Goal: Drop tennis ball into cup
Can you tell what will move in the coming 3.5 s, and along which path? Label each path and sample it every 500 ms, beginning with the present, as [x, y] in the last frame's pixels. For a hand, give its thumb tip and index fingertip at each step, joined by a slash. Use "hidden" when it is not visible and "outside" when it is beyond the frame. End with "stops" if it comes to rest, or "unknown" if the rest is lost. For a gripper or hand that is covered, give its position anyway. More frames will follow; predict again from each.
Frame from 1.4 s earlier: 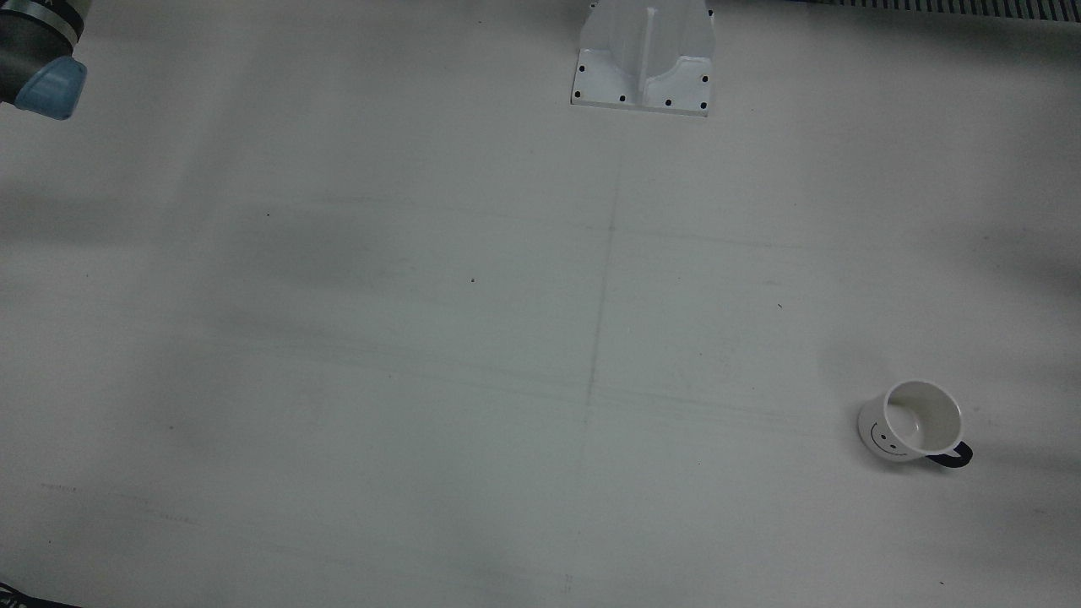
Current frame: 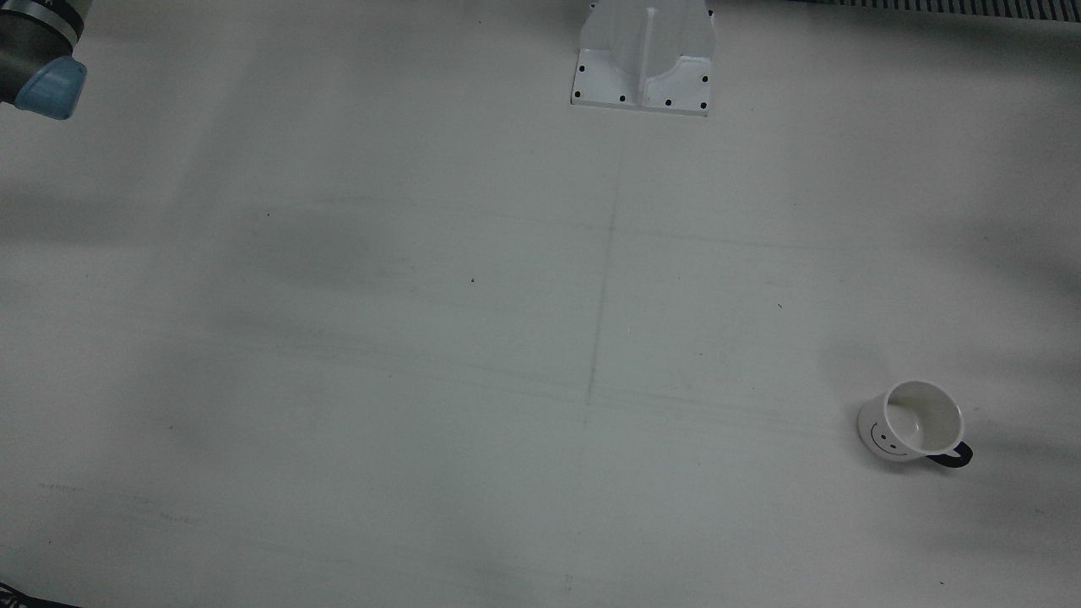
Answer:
yellow tennis ball: hidden hidden hidden [1057, 392] [995, 386] [959, 395] [934, 407] [909, 420]
five-fingered robot hand: outside outside outside [990, 331]/[985, 446] [937, 327]/[921, 436] [957, 324]/[950, 454] [997, 322]/[1006, 478] [1037, 320]/[1061, 502]

